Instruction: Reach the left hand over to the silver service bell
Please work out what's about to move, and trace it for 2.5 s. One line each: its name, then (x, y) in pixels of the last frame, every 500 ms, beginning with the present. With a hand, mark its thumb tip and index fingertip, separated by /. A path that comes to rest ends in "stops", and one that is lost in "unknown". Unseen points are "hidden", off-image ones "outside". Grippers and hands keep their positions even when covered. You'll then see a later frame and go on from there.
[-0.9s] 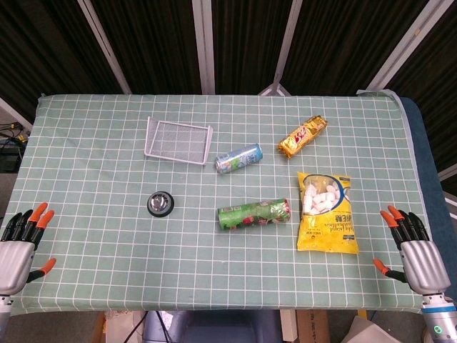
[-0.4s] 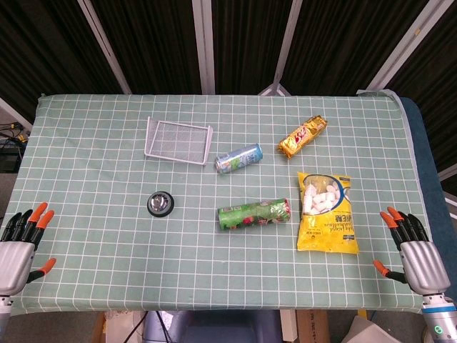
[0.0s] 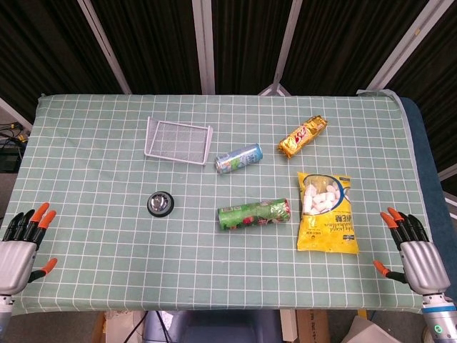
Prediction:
left robot hand: (56, 260)/(54, 212) (76, 230)/(88, 198) (133, 220)/(149, 193) (140, 221)/(157, 195) (146, 220)/(162, 194) (147, 218)/(164, 191)

